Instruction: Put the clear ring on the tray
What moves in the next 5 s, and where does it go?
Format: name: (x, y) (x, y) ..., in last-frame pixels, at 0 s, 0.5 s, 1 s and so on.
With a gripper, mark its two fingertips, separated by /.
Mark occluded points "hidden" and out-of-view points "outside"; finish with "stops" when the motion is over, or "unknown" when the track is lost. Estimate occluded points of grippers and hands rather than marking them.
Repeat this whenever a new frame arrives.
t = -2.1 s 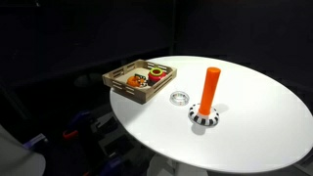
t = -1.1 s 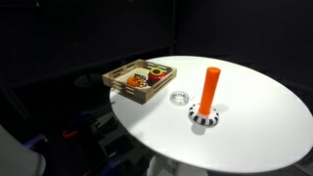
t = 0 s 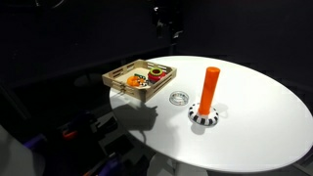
gripper: (173, 44)/(160, 38) (173, 45)/(160, 39) (178, 58)/(169, 53) (178, 77)/(172, 69) (179, 96)/(174, 87) (184, 104)/(180, 94) (184, 105)/(180, 96) (183, 106)/(180, 97) (183, 107)/(179, 98) (182, 108)/(179, 101) (182, 105)/(181, 103)

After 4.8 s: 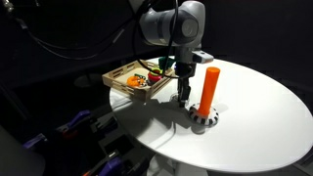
clear ring with beads: (180, 99) (182, 92) (175, 79) (165, 70) (154, 65) (146, 64) (141, 66) (140, 71) (138, 75) (139, 77) (140, 77)
gripper: (182, 107)/(180, 103) (183, 99)/(182, 97) (179, 85)/(178, 83) (167, 74)/(165, 72) (157, 67)/(155, 66) (148, 66)/(147, 65) (144, 68)/(142, 67) (142, 73)/(140, 73) (142, 76)/(140, 76) (143, 77)/(140, 76) (146, 74)/(140, 73)

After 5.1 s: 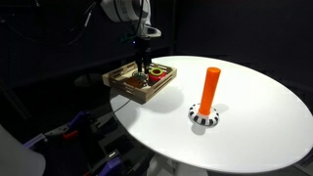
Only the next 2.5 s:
gripper: (147, 74)/(141, 73) (153, 69)/(146, 67) (153, 63)/(144, 59) (152, 51)/(142, 47) (154, 31)/(142, 28) (152, 15)/(139, 13)

